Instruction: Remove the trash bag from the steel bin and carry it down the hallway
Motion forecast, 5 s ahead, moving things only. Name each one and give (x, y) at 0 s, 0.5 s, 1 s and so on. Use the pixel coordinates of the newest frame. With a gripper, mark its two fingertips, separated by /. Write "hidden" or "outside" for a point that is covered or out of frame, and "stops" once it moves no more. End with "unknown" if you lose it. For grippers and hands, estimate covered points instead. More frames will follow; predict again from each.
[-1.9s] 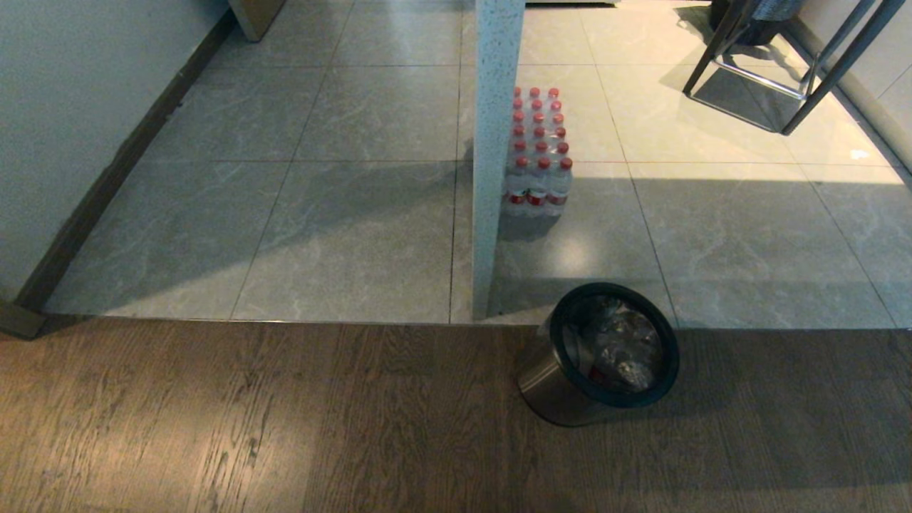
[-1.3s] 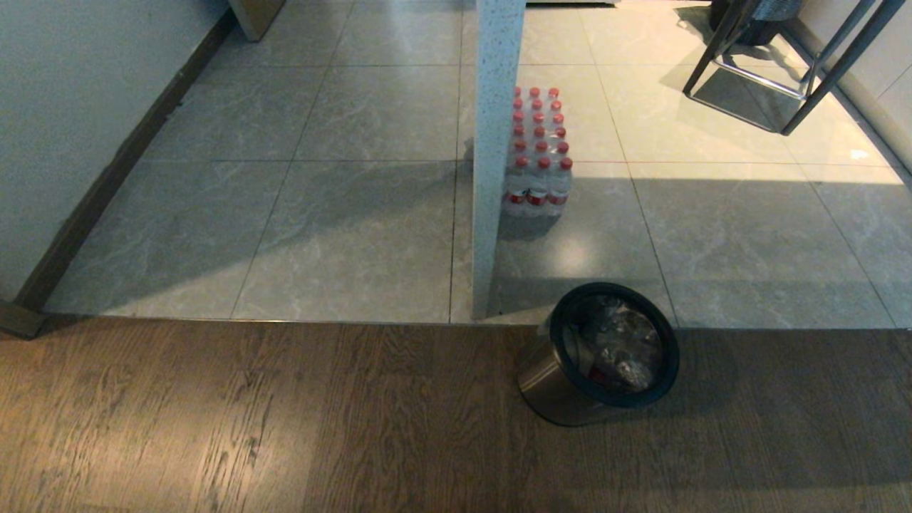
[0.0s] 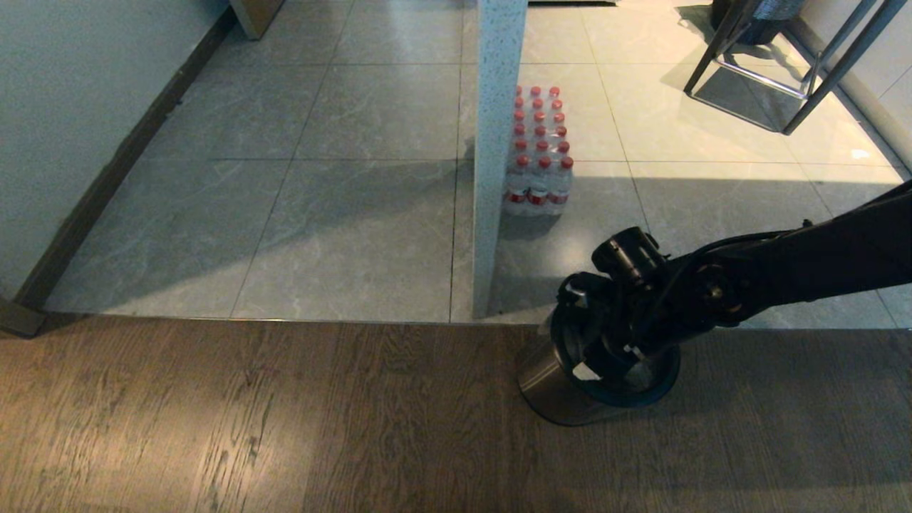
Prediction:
steel bin outer shell with black rim: (598, 355) (598, 355) (598, 355) (600, 354) (604, 351) (612, 342) (646, 314) (713, 293) (783, 280) (845, 300) (842, 390)
robot's right gripper: (575, 366)/(608, 329) (556, 387)/(591, 347) (542, 384)/(576, 347) (555, 369)/(563, 360) (563, 359)/(572, 350) (577, 343)/(587, 334) (615, 314)/(626, 304) (703, 303)/(716, 289) (821, 268)/(838, 255) (893, 234)/outside (827, 302)/(847, 305)

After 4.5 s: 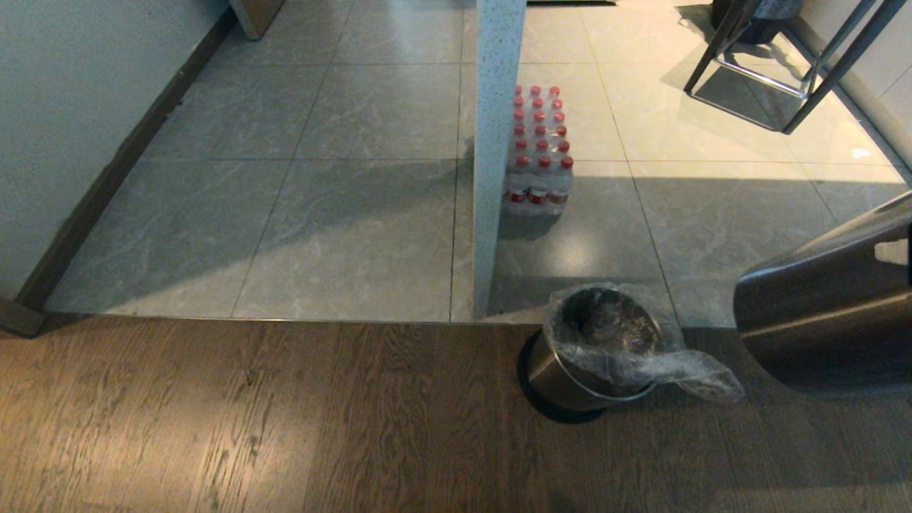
steel bin outer shell with black rim: (849, 302) (840, 389) (812, 373) (805, 377) (798, 381) stops
clear plastic trash bag: (628, 345) (624, 356) (624, 359) (624, 361) (623, 363) (623, 365) (623, 365) (623, 365) (623, 365) (620, 366) (606, 369)
robot's right gripper: (892, 238)/outside (821, 305)/(840, 308) (764, 310)/(779, 312) (758, 317)/(772, 319) (764, 305)/(804, 314) (779, 281)/(822, 289) (745, 330)/(747, 330) (680, 342)/(695, 341) (644, 334)/(681, 332) (628, 324)/(666, 321) (643, 322)/(644, 322)

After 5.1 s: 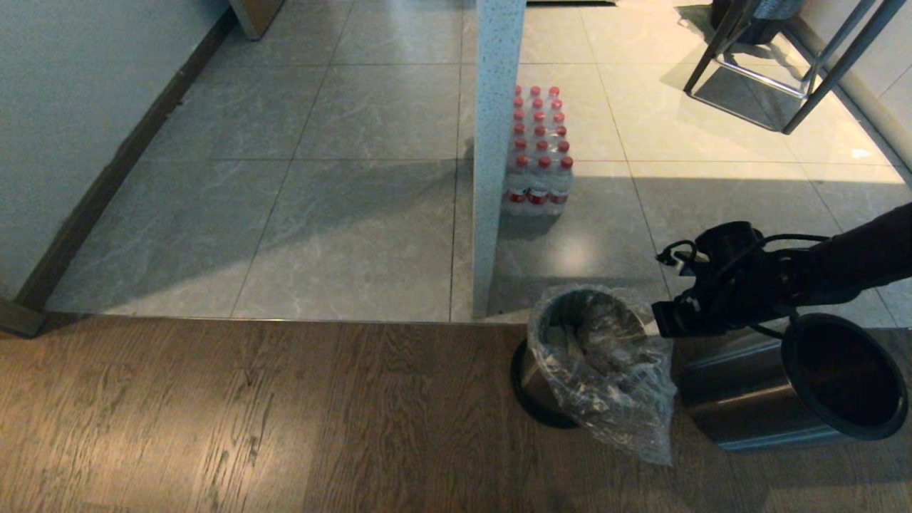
steel inner bin with black base: (577, 359) (579, 360) (580, 361) (581, 362) (581, 362) (581, 362) (581, 362) (581, 362) (583, 361) (593, 356) (602, 354)
clear plastic trash bag: (604, 369) (605, 367) (606, 365) (608, 364) (612, 368) (615, 371) (612, 374) (608, 378) (610, 378) (619, 370) (630, 362)
robot's right gripper: (643, 321)/(644, 321) (650, 302)/(651, 302) (598, 311)/(599, 311) (579, 325)/(583, 324) (576, 325)/(607, 313) (570, 341)/(612, 318) (557, 364)/(601, 335) (554, 381)/(597, 350) (554, 373)/(594, 346) (571, 362)/(583, 354) (581, 357)/(582, 356)

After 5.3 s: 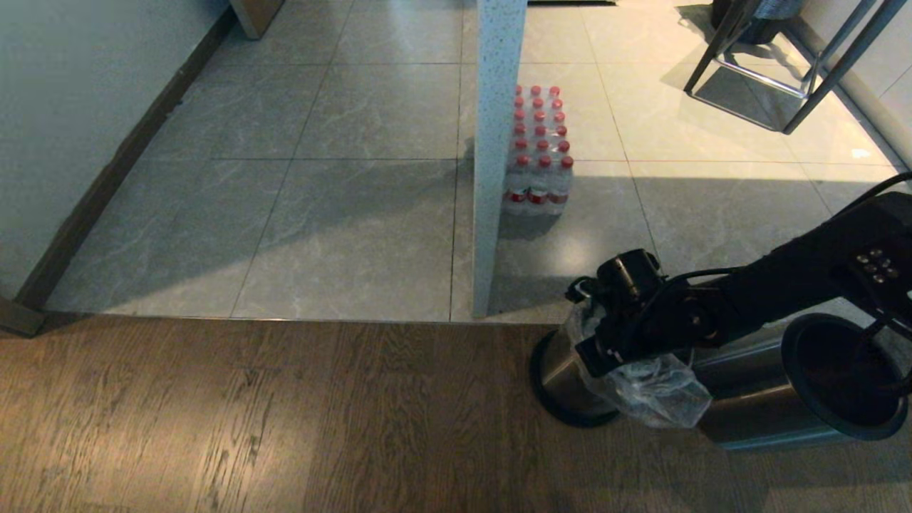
clear plastic trash bag: (633, 361) (629, 368) (622, 376) stops
robot's right gripper: (580, 347)/(582, 346) (587, 362)/(594, 355) (577, 377)/(607, 352) (585, 371)/(625, 341) (602, 356)/(622, 345) (627, 335)/(628, 335) (616, 331)/(627, 325) (572, 376)/(607, 355) (555, 390)/(598, 365) (557, 390)/(604, 365) (569, 384)/(591, 372)

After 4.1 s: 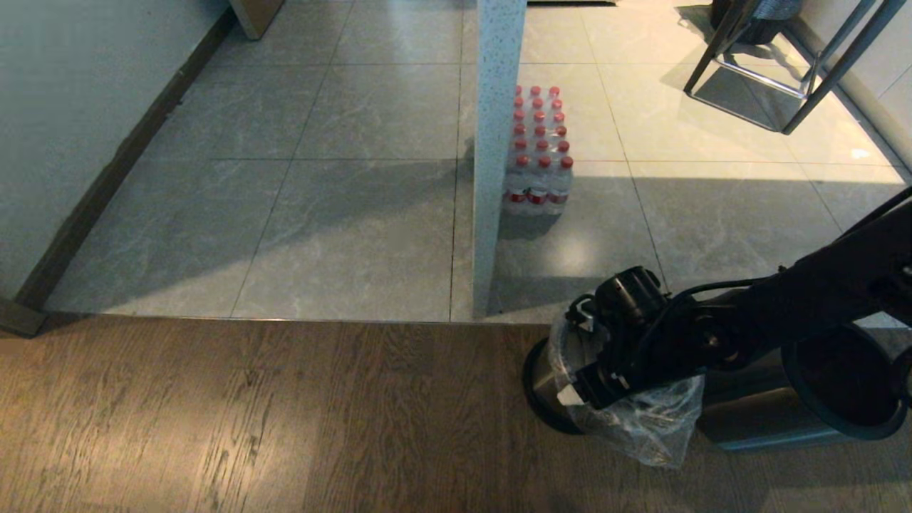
robot's right gripper: (557, 391)/(601, 366) (559, 390)/(602, 367) (577, 379)/(583, 376) (583, 373)/(584, 372) (608, 350)/(609, 350) (590, 370)/(615, 358) (565, 389)/(606, 372) (556, 390)/(598, 373) (576, 381)/(577, 380) (578, 374)/(579, 373) (592, 352)/(594, 351)

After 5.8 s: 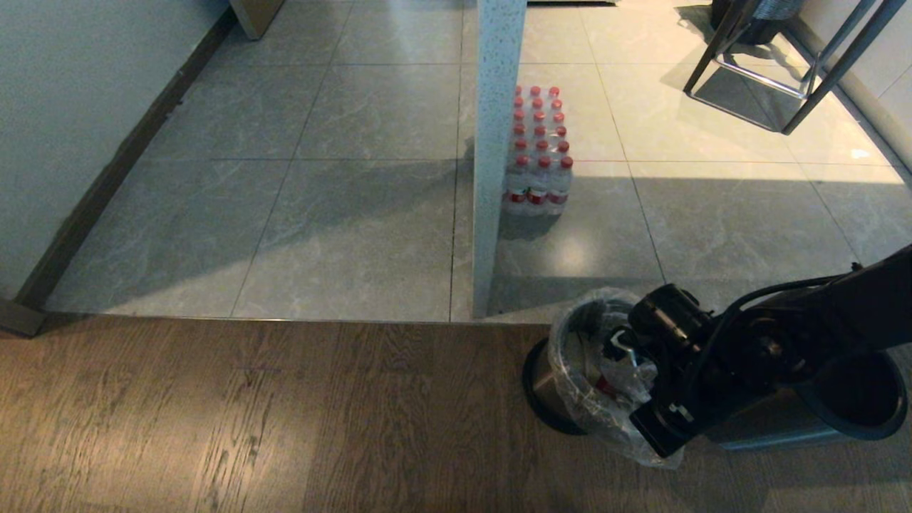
clear plastic trash bag: (624, 378) (623, 378) (620, 373) (618, 369) (619, 363) (621, 356) stops
robot's right gripper: (643, 418)/(644, 417) (634, 432)/(635, 431) (614, 416)/(615, 415) (606, 392)/(607, 391) (599, 357)/(600, 356) (604, 326)/(605, 325) (614, 318)/(615, 318) (613, 315)/(625, 309) (607, 361)/(637, 330) (610, 373)/(634, 324) (625, 357)/(655, 304)

